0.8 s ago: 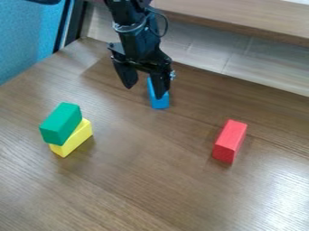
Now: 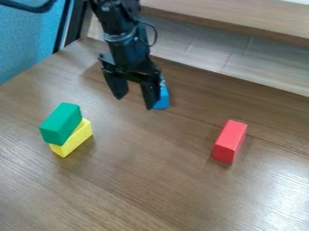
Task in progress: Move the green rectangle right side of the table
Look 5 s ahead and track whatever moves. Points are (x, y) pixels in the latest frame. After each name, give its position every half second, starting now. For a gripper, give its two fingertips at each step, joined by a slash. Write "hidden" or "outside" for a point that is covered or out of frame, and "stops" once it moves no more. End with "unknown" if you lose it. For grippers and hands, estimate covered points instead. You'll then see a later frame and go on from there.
green rectangular block: (61, 123) (61, 123) (61, 123) (61, 123) (61, 123) (81, 126) (101, 128) (117, 138) (130, 154) (143, 169) (151, 178)
black robot gripper: (119, 99)/(149, 109) (87, 100)/(119, 109) (55, 102)/(89, 109) (47, 112)/(80, 119) (41, 120)/(75, 126) (65, 123)/(94, 131) (89, 126)/(113, 136) (104, 135)/(129, 147) (114, 147)/(141, 163) (124, 160)/(154, 179) (129, 168)/(161, 188)

